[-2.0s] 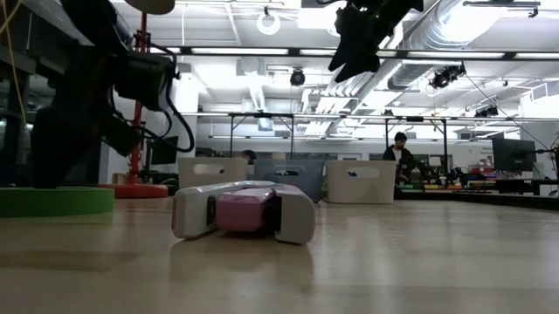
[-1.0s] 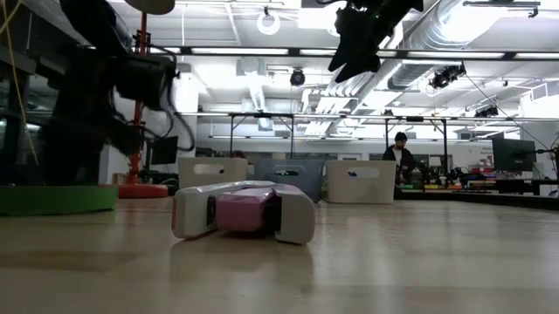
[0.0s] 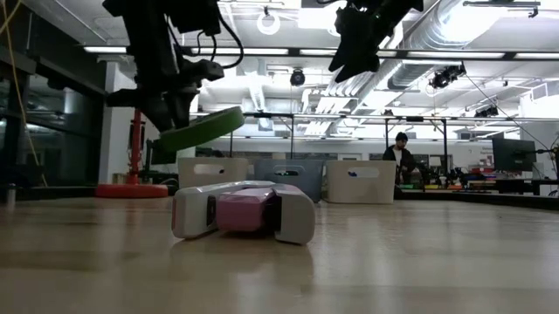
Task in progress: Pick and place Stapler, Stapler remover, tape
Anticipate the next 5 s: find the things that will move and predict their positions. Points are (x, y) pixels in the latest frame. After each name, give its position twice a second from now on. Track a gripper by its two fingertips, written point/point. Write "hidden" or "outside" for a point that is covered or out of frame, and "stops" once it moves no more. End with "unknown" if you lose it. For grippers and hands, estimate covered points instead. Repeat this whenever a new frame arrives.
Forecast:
green tape roll: (202, 129) (211, 126) (221, 132) (223, 143) (222, 136) (222, 134) (223, 143) (222, 150) (220, 153) (223, 153) (223, 160)
robot's left gripper: (176, 144)/(185, 142) (188, 137)/(196, 135) (198, 141)/(205, 138) (199, 157)/(207, 155) (192, 158)/(199, 156) (196, 144)/(204, 143) (204, 143)/(210, 143) (204, 155)/(209, 155) (208, 157)/(212, 157) (211, 157)/(214, 157) (210, 164)/(214, 165)

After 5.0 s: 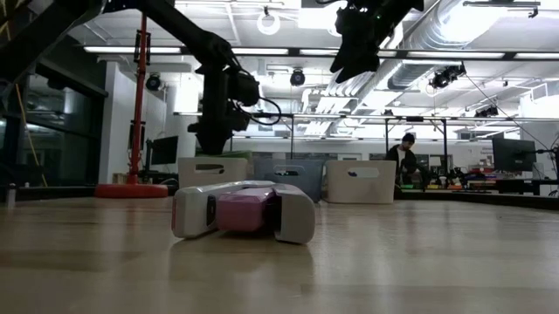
green tape roll: (223, 160) (222, 161) (222, 161) (217, 174) stops
robot's left gripper: (210, 164)/(214, 165) (208, 164)/(212, 165) (208, 164)/(212, 165) (207, 164)/(213, 165) (205, 157)/(211, 158) (208, 139)/(214, 139) (210, 129)/(220, 127) (219, 122)/(233, 120) (216, 111)/(248, 109) (223, 108)/(264, 105) (214, 163)/(280, 168)
robot's right gripper: (332, 72)/(338, 82) (332, 72)/(338, 82) (332, 72)/(338, 82) (332, 72)/(338, 82) (333, 73)/(339, 83) (337, 75)/(341, 85) (341, 80)/(347, 88) (355, 88)/(360, 95) (361, 90)/(366, 98) (381, 64)/(387, 73) (407, 39)/(412, 51)

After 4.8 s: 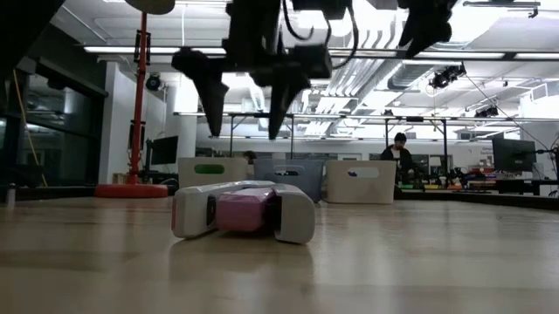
pink and white stapler: (244, 210) (244, 210) (244, 210) (224, 210) (223, 210) (235, 196) (265, 161) (287, 133) (294, 128) (295, 135) (294, 145)
robot's left gripper: (216, 138)/(269, 141) (238, 186)/(315, 186) (214, 189)/(302, 194) (203, 220)/(300, 224) (209, 222)/(274, 226) (219, 221)/(271, 224) (249, 172)/(285, 173) (277, 142)/(302, 139) (286, 136)/(306, 130) (287, 136)/(306, 130) (289, 154)/(308, 147)
robot's right gripper: (398, 49)/(404, 60) (416, 33)/(419, 45) (417, 28)/(419, 42) (416, 28)/(418, 42) (416, 28)/(418, 42) (415, 27)/(417, 41) (416, 29)/(419, 43) (417, 33)/(423, 45) (411, 35)/(418, 44) (404, 32)/(410, 40) (404, 31)/(410, 40)

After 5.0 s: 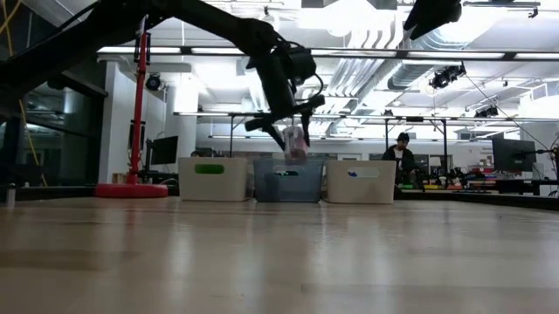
pink and white stapler: (294, 145) (294, 154) (293, 162) (293, 170) (293, 176) (292, 172) (291, 160) (289, 161) (286, 171) (293, 185) (293, 185)
robot's left gripper: (287, 154)/(306, 147) (285, 163)/(304, 158) (287, 167)/(306, 161) (289, 181)/(308, 175) (286, 182)/(313, 174) (287, 182)/(315, 173) (281, 167)/(308, 159) (281, 169)/(301, 163) (277, 171)/(310, 160) (277, 163)/(306, 152) (275, 118)/(301, 108)
robot's right gripper: (404, 31)/(410, 40) (399, 37)/(405, 45) (396, 39)/(402, 47) stops

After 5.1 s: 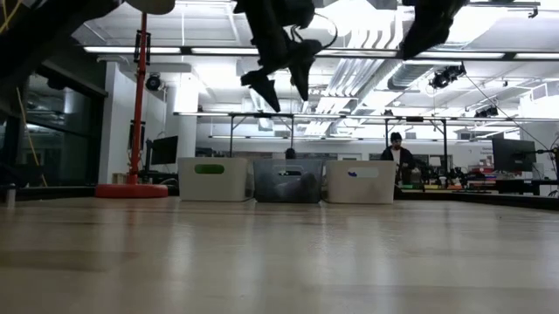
robot's left gripper: (277, 112)/(303, 102) (292, 94)/(316, 81) (305, 116)/(325, 99) (279, 119)/(292, 95) (209, 108)/(219, 78) (164, 105)/(171, 74) (146, 107)/(152, 76) (145, 112)/(153, 82) (150, 117)/(151, 85) (151, 113)/(148, 89) (152, 111)/(148, 90)
robot's right gripper: (400, 50)/(402, 58) (411, 63)/(412, 74) (415, 70)/(419, 84) (421, 65)/(429, 81) (393, 57)/(395, 80) (408, 66)/(409, 92) (418, 70)/(419, 95) (418, 80)/(421, 104) (421, 87)/(422, 111) (430, 85)/(422, 108) (430, 85)/(422, 108)

